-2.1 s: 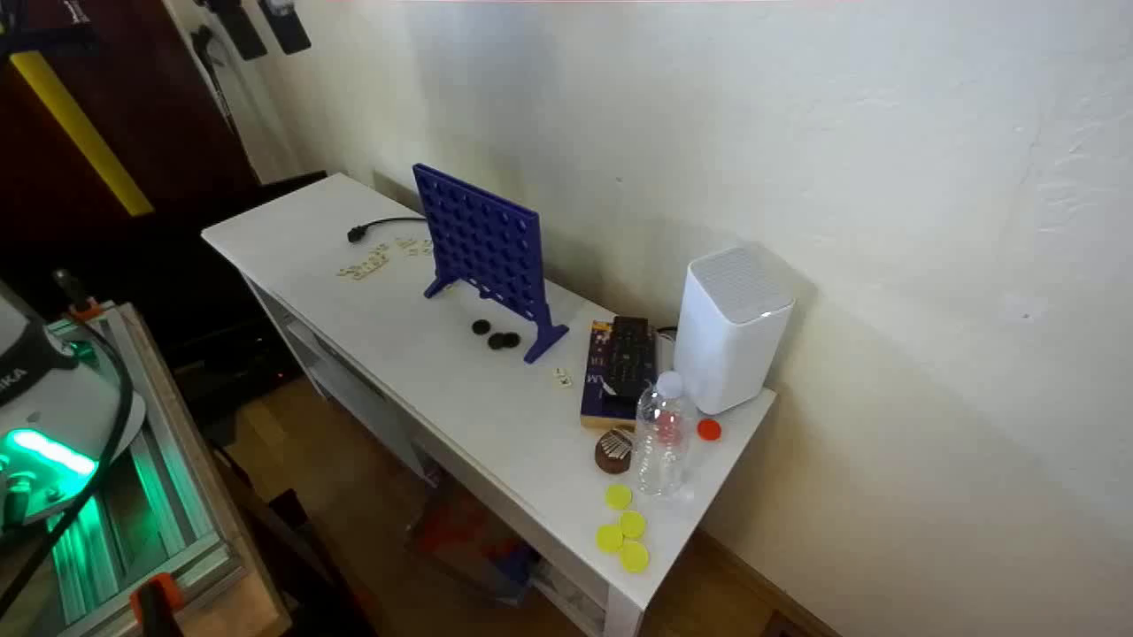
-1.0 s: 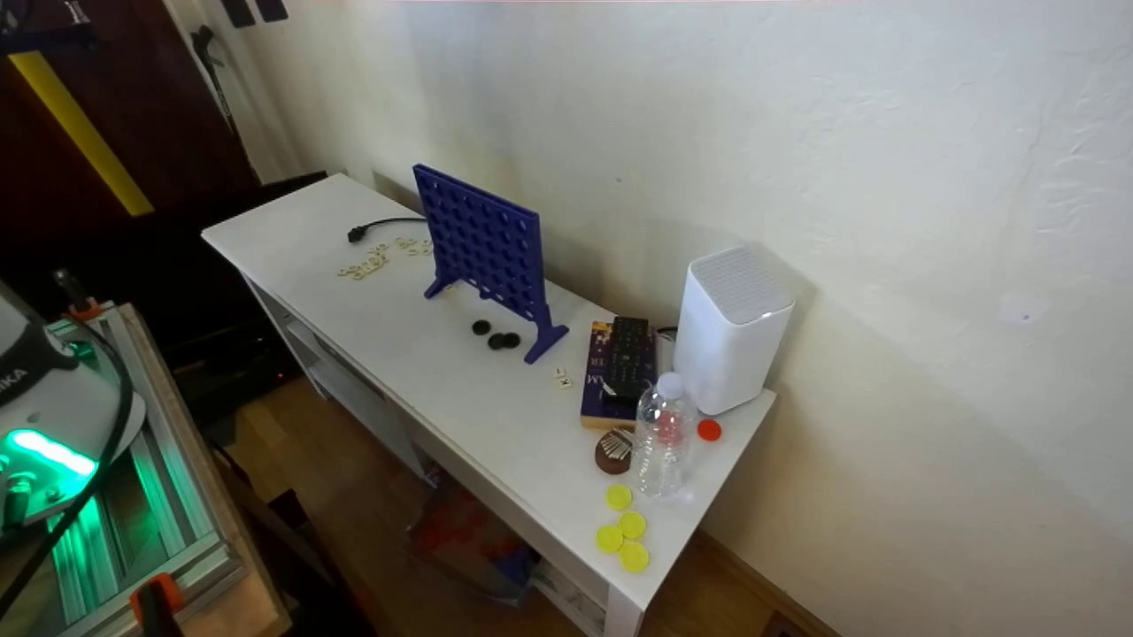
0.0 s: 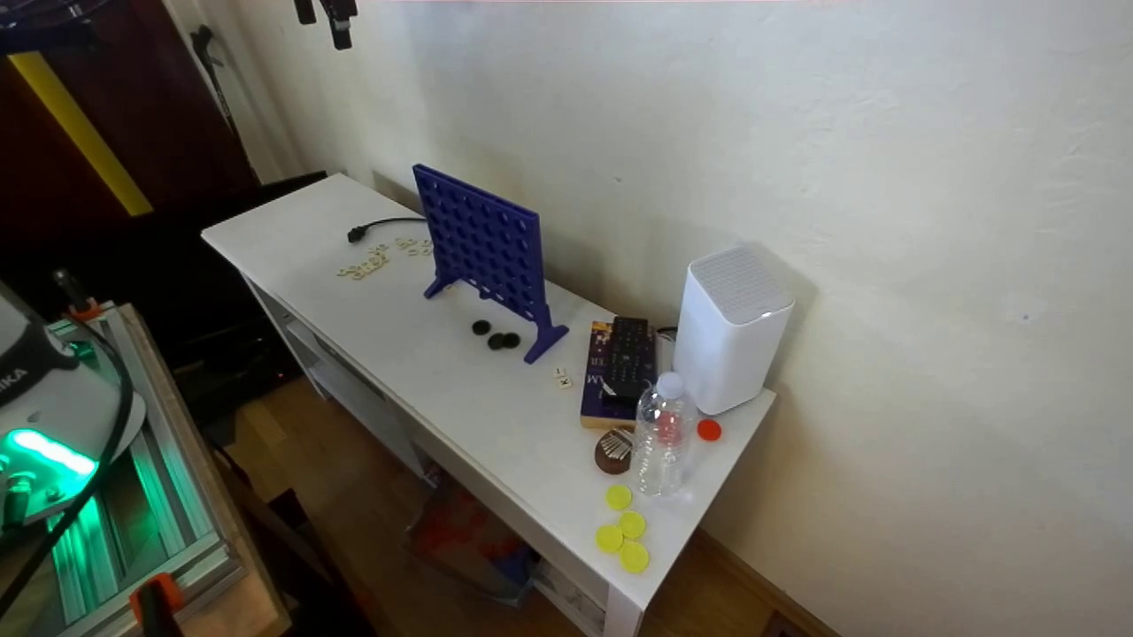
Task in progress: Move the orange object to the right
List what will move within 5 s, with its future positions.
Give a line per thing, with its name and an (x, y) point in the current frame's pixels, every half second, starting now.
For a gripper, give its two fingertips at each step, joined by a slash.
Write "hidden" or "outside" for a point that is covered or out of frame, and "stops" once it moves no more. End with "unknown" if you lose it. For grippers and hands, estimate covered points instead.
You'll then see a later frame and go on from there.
gripper: (345, 46)/(313, 24) (372, 75)/(352, 51) (423, 102)/(407, 82) (450, 143)/(431, 126) (458, 166)/(438, 151) (458, 177)/(436, 161) (475, 192)/(454, 175) (478, 216)/(456, 204) (468, 222)/(447, 213) (468, 222)/(446, 212) (474, 233)/(455, 222)

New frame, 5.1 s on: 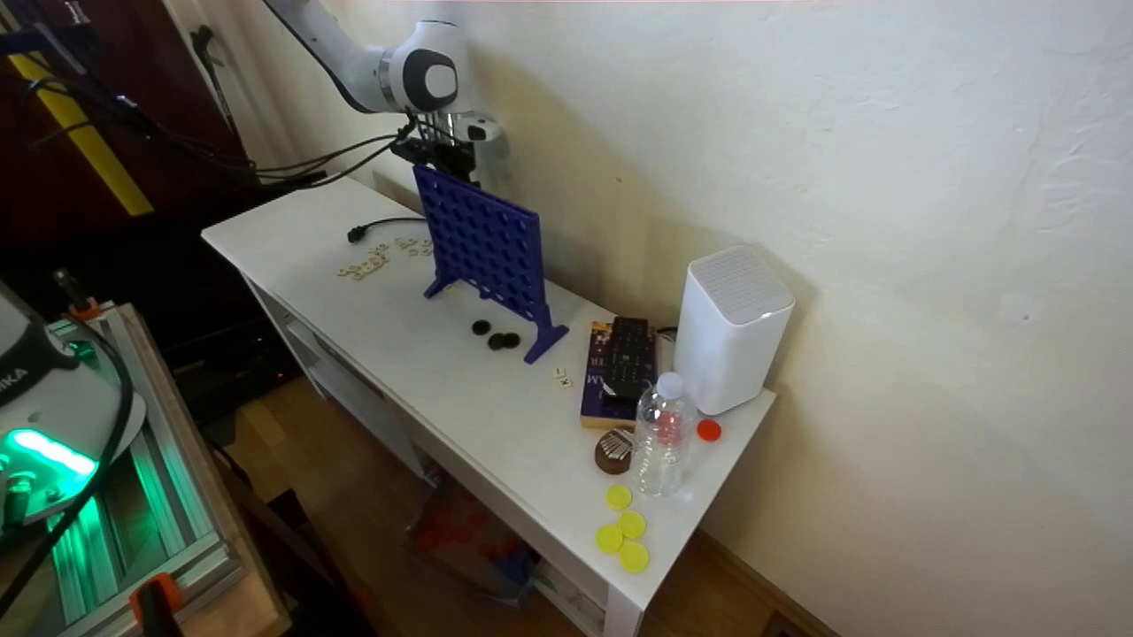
gripper: (474, 234)/(456, 223) (476, 236)/(464, 227) (468, 238)/(468, 227) (456, 241)/(462, 224) (462, 234)/(470, 212) (464, 238)/(477, 219) (460, 248)/(483, 231) (469, 257)/(492, 238) (471, 262)/(496, 243) stops

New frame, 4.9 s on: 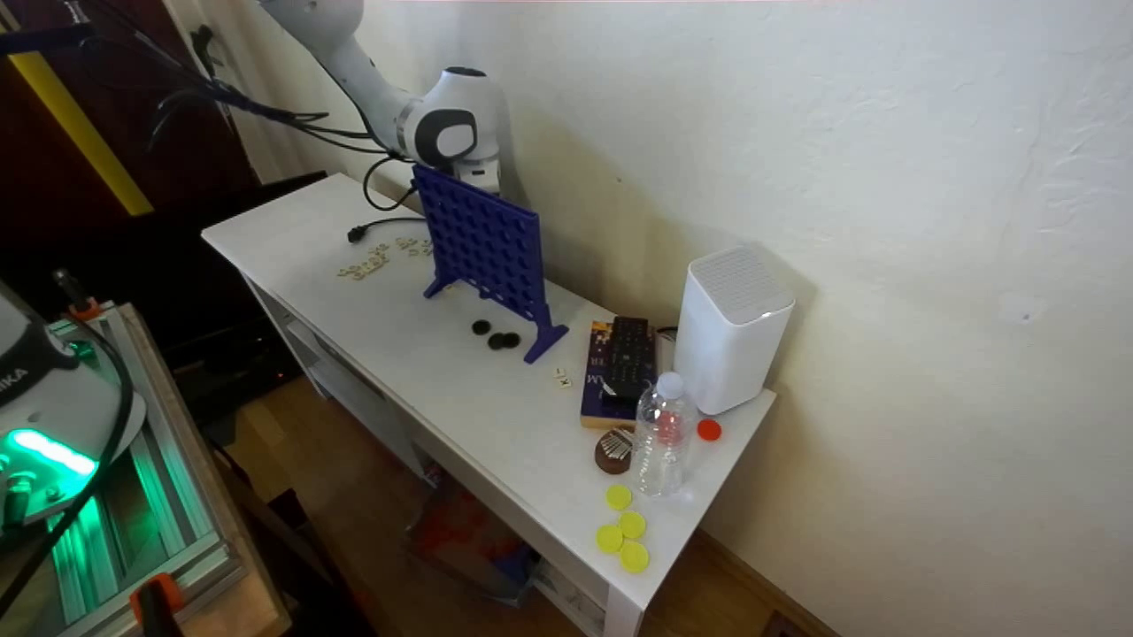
orange disc: hidden hidden hidden hidden hidden hidden (366, 176) (375, 160) (385, 143) (404, 121) (431, 92)
gripper: (478, 264)/(497, 250) (481, 262)/(496, 251) (484, 261)/(494, 253) (477, 256)/(488, 249) (442, 242)/(452, 235) (395, 204)/(400, 195) (372, 187)/(370, 174) (373, 173)/(368, 157) (395, 156)/(392, 138) (410, 128)/(406, 110) (442, 86)/(438, 68)

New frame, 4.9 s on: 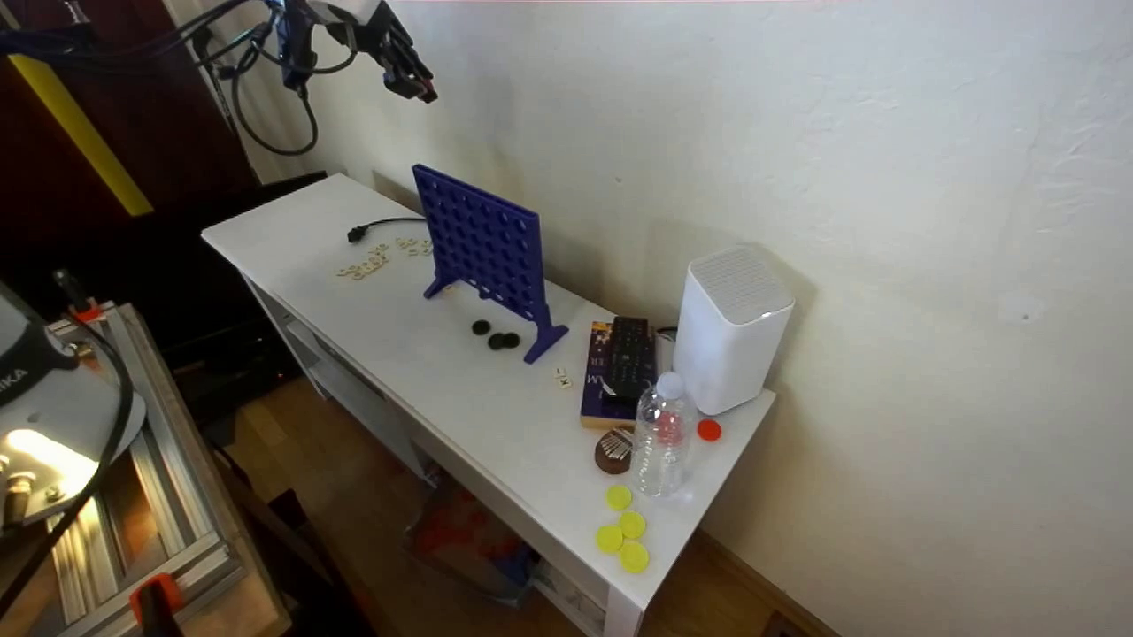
orange disc: (423, 92) (453, 90) (476, 137) (491, 115) (512, 96) (499, 143) (491, 154) (499, 154) (515, 162) (523, 170) (523, 178)
gripper: (433, 97)/(429, 79) (465, 90)/(457, 74) (492, 154)/(482, 141) (497, 132)/(486, 119) (527, 92)/(514, 72) (510, 156)/(496, 135) (502, 166)/(488, 144) (510, 166)/(496, 142) (534, 181)/(521, 155) stops

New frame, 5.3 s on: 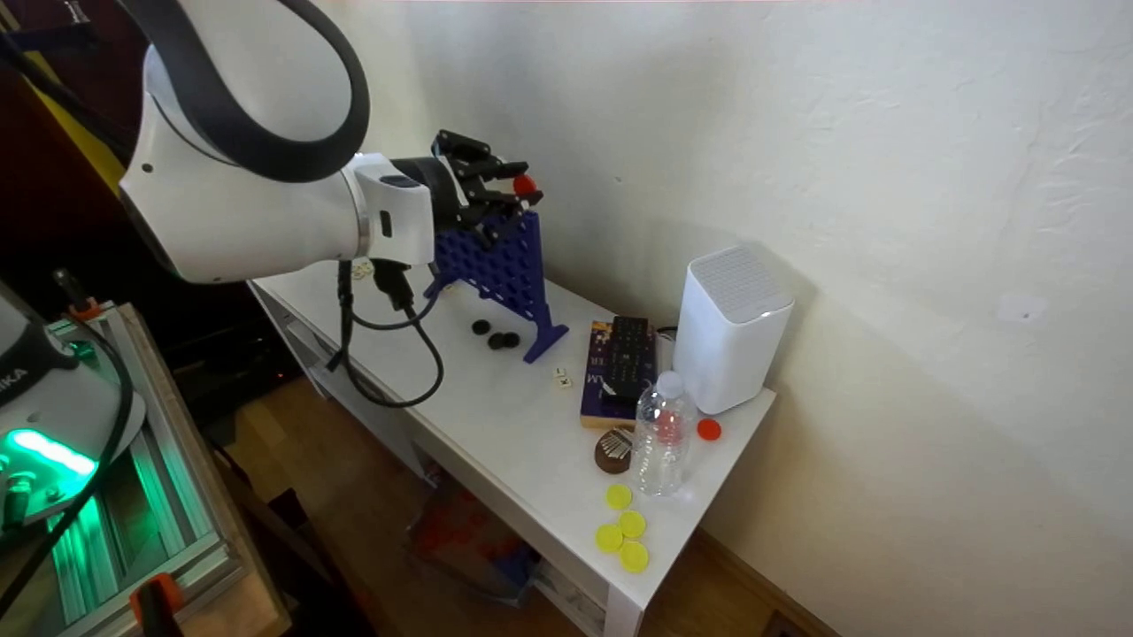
orange disc: (524, 186) (522, 186) (519, 180) (515, 151) (513, 156) (518, 167) (523, 178) (528, 188) (528, 192) stops
gripper: (534, 198)/(521, 173) (533, 199)/(518, 175) (531, 193)/(516, 170) (528, 159)/(510, 140) (526, 166)/(508, 148) (526, 181)/(508, 164) (536, 187)/(518, 171) (540, 200)/(523, 183) (544, 207)/(527, 191) stops

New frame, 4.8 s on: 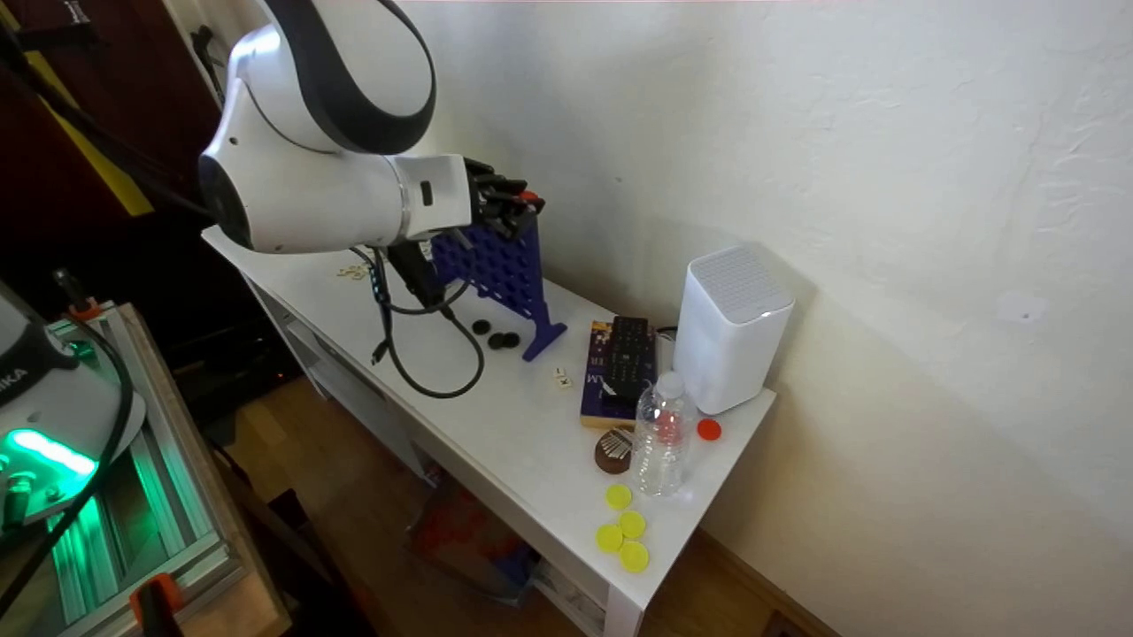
orange disc: (528, 198) (530, 196) (533, 194) (527, 194) (540, 230) (495, 265) (512, 289) (533, 312) (551, 370) (560, 410) (562, 414)
gripper: (537, 208)/(520, 191) (536, 208)/(520, 191) (541, 205)/(525, 188) (537, 205)/(521, 187) (546, 242)/(531, 220) (497, 273)/(483, 256) (548, 309)/(534, 293) (545, 315)/(530, 299) (558, 370)/(544, 355) (567, 420)/(556, 402) (566, 427)/(555, 404)

